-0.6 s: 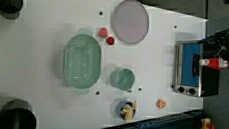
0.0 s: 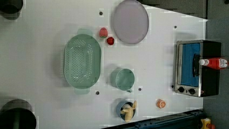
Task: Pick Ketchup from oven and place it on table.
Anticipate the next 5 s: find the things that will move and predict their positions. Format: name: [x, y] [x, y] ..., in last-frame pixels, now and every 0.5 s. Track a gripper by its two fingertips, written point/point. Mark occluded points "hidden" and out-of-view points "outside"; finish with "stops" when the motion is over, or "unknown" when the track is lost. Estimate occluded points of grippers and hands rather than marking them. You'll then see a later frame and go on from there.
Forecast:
red ketchup bottle: [216, 63] [216, 63] [216, 63] [216, 63] [216, 63] [216, 63] [218, 61] [221, 59] [225, 56] [217, 54] [203, 51]
black robot gripper: outside outside outside outside [223, 54]/[225, 74] [221, 56]/[221, 72] outside outside outside outside [200, 41]/[211, 55]

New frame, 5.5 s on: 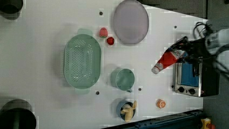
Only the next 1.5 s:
red ketchup bottle: [169, 60] [158, 66] [150, 65] [148, 62]
black robot gripper: [168, 50]/[177, 62] [159, 57]/[165, 69] [154, 56]/[159, 69] [156, 57]/[163, 70]

